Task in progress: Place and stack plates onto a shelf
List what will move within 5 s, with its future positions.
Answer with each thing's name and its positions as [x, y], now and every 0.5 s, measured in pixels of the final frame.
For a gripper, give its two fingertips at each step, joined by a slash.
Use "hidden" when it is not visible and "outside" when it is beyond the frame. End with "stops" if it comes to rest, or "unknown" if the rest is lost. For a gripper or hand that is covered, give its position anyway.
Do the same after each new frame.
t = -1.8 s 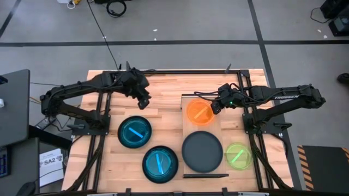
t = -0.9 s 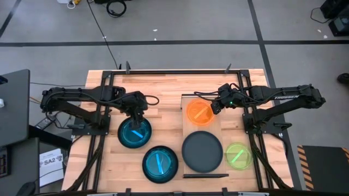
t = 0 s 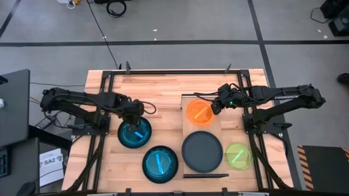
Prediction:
translucent blue plate: [135, 132] [135, 132] [135, 132] [135, 132] [134, 131] [134, 130] [135, 129] [138, 129] [141, 127] [145, 119] [150, 109]
robot's left gripper: [136, 118]/[137, 122] [127, 121]/[129, 124] [125, 121]/[127, 125] [126, 122]/[129, 124] [125, 124]/[128, 126] [126, 124]/[128, 126] [127, 125]/[127, 125] [129, 124]/[129, 124] [131, 119]/[131, 119] [135, 109]/[135, 109] [139, 99]/[139, 99]
robot's right gripper: [212, 102]/[215, 100] [212, 102]/[215, 100] [212, 102]/[215, 100] [212, 102]/[215, 100] [212, 102]/[215, 100] [212, 101]/[215, 100] [212, 101]/[215, 100] [212, 101]/[215, 100] [212, 101]/[215, 100] [209, 100]/[212, 99] [203, 97]/[206, 95]

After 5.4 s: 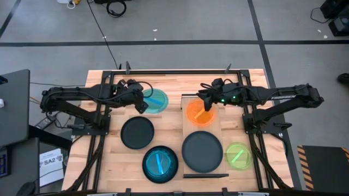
translucent blue plate: [154, 101] [160, 97] [162, 94] [163, 94] [164, 94] [164, 95] [167, 92] [177, 91] [192, 93] [198, 106] [202, 110]
robot's left gripper: [142, 94]/[142, 94] [148, 88]/[148, 88] [149, 87]/[149, 87] [150, 87]/[150, 87] [150, 87]/[150, 87] [150, 87]/[151, 88] [150, 87]/[152, 90] stops
robot's right gripper: [196, 94]/[198, 92] [182, 94]/[184, 92] [176, 96]/[178, 93] [175, 94]/[177, 91] [176, 92]/[176, 92] [176, 92]/[176, 92] [178, 89]/[178, 89] [191, 82]/[191, 82] [206, 87]/[206, 87] [210, 100]/[210, 100] [213, 104]/[213, 104]

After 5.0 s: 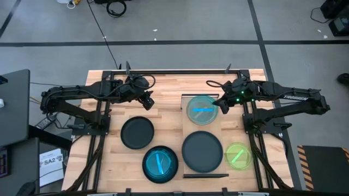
robot's left gripper: [150, 88]/[153, 91] [150, 88]/[153, 91] [150, 88]/[153, 91] [150, 88]/[153, 91] [150, 88]/[153, 91] [150, 88]/[153, 91] [150, 88]/[153, 91] [149, 88]/[152, 92] [149, 95]/[151, 100] [145, 104]/[146, 108] [141, 113]/[142, 118]

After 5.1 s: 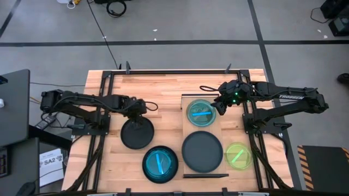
black plate: [137, 133] [137, 133] [137, 133] [137, 133] [137, 133] [137, 133] [137, 133] [140, 133] [141, 130] [144, 122] [148, 114]
robot's left gripper: [141, 115]/[142, 119] [139, 115]/[140, 119] [138, 115]/[139, 119] [137, 116]/[139, 119] [137, 116]/[138, 119] [137, 116]/[138, 118] [136, 117]/[137, 119] [137, 118]/[137, 118] [137, 115]/[137, 115] [137, 105]/[137, 106] [140, 97]/[140, 98]
robot's right gripper: [211, 105]/[214, 101] [211, 105]/[214, 101] [211, 105]/[214, 101] [211, 105]/[214, 101] [211, 105]/[214, 101] [213, 104]/[216, 100] [216, 104]/[218, 100] [216, 104]/[218, 100] [216, 104]/[218, 100] [213, 102]/[216, 98] [207, 95]/[209, 90]

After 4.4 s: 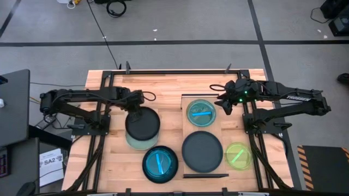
black plate: [143, 124] [147, 115] [151, 111] [153, 107] [156, 103] [157, 102] [158, 101] [159, 100] [161, 102] [162, 102] [164, 97]
robot's left gripper: [137, 108]/[137, 108] [139, 99]/[139, 99] [141, 91]/[141, 91] [142, 89]/[142, 90] [144, 87]/[144, 87] [145, 87]/[145, 87] [145, 87]/[145, 87] [146, 89]/[146, 89] [146, 89]/[147, 91] [148, 89]/[150, 93] [141, 86]/[143, 90]
robot's right gripper: [214, 103]/[217, 99] [209, 97]/[211, 93] [194, 88]/[197, 84] [179, 89]/[182, 86] [173, 92]/[176, 89] [172, 96]/[174, 92] [172, 95]/[174, 92] [174, 92]/[175, 91] [174, 91]/[175, 91] [175, 90]/[176, 90] [176, 86]/[176, 86]

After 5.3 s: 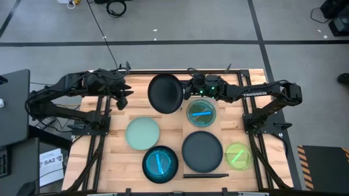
black plate: [165, 94] [184, 99] [199, 126] [204, 146] [206, 150] [205, 151] stops
robot's left gripper: [131, 88]/[133, 92] [138, 98]/[140, 102] [144, 104]/[146, 108] stops
robot's right gripper: [178, 82]/[178, 81] [192, 85]/[192, 85] [202, 115]/[202, 115] [207, 132]/[207, 131] [210, 132]/[210, 132] [207, 134]/[207, 133] [206, 134]/[206, 133] [206, 134]/[206, 133] [206, 136]/[206, 131] [206, 137]/[206, 130] [207, 133]/[207, 126]

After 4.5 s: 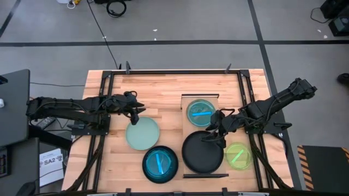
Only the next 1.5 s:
robot's right gripper: [206, 137]/[206, 130] [207, 132]/[208, 125] [223, 133]/[222, 127] [237, 136]/[238, 131]

